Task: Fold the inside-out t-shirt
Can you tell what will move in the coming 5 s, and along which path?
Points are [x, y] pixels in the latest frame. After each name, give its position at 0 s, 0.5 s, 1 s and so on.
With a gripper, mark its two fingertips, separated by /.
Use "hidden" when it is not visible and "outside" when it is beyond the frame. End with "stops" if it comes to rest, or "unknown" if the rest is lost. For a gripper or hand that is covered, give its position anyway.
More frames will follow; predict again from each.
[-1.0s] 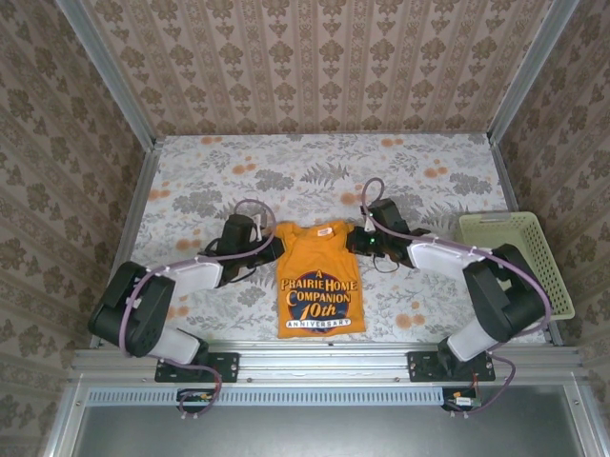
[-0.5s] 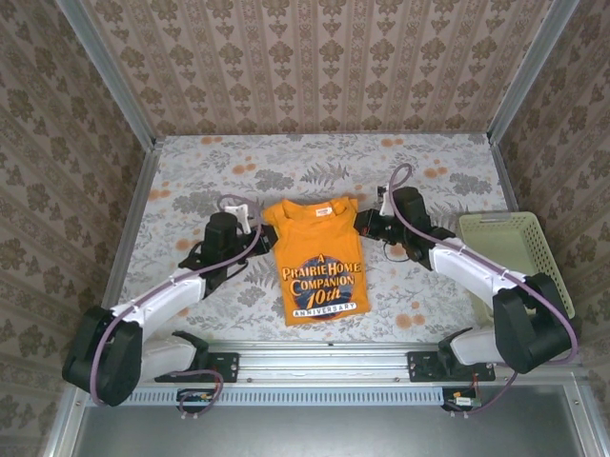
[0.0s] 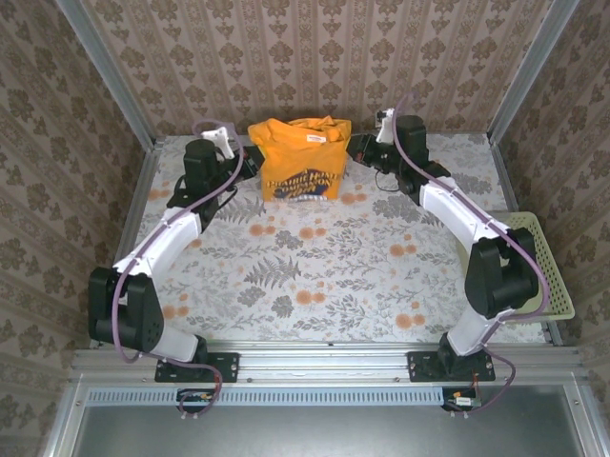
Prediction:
orange t-shirt: [301, 158] [309, 210] [311, 236] [308, 237] [308, 235] [308, 233] [308, 232] [308, 231] [308, 230] [307, 229] [369, 190]
robot's left gripper: [263, 151]/[264, 151] [287, 245]/[287, 245] [276, 249]/[277, 249] [271, 248]/[272, 248] [273, 241]/[273, 241] [258, 219]/[272, 214] [272, 221]/[276, 219] [258, 211]/[266, 208] [255, 230]/[274, 224] [217, 249]/[236, 237] [205, 253]/[223, 239]
robot's right gripper: [346, 144]/[346, 144] [353, 226]/[353, 226] [349, 220]/[349, 221] [342, 221]/[342, 221] [343, 225]/[344, 225] [336, 209]/[353, 211] [336, 209]/[343, 210] [342, 203]/[353, 204] [350, 211]/[368, 212] [292, 240]/[317, 231] [359, 195]/[384, 189]

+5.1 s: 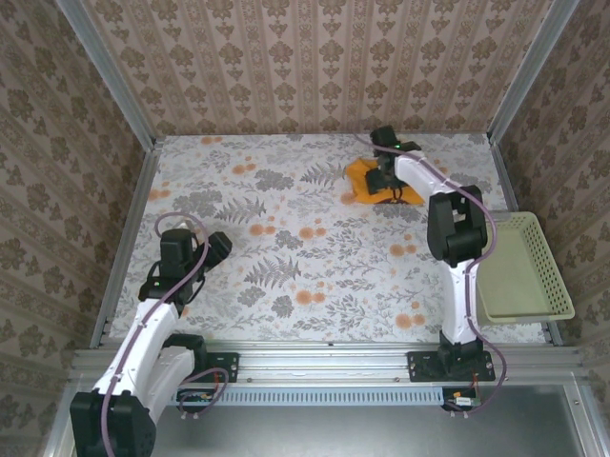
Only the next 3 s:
orange t-shirt: [384, 181] [394, 177] [431, 174] [444, 175] stops
robot's left gripper: [205, 253]/[224, 240] [206, 253]/[225, 240] [204, 254]/[224, 241] [199, 250]/[225, 233] [169, 232]/[201, 217] [176, 227]/[210, 223] [182, 221]/[215, 219]
robot's right gripper: [376, 188]/[401, 182] [352, 179]/[379, 169] [400, 177]/[424, 169] [411, 177]/[438, 168] [408, 207]/[444, 209] [404, 213]/[438, 212] [406, 212]/[438, 211]

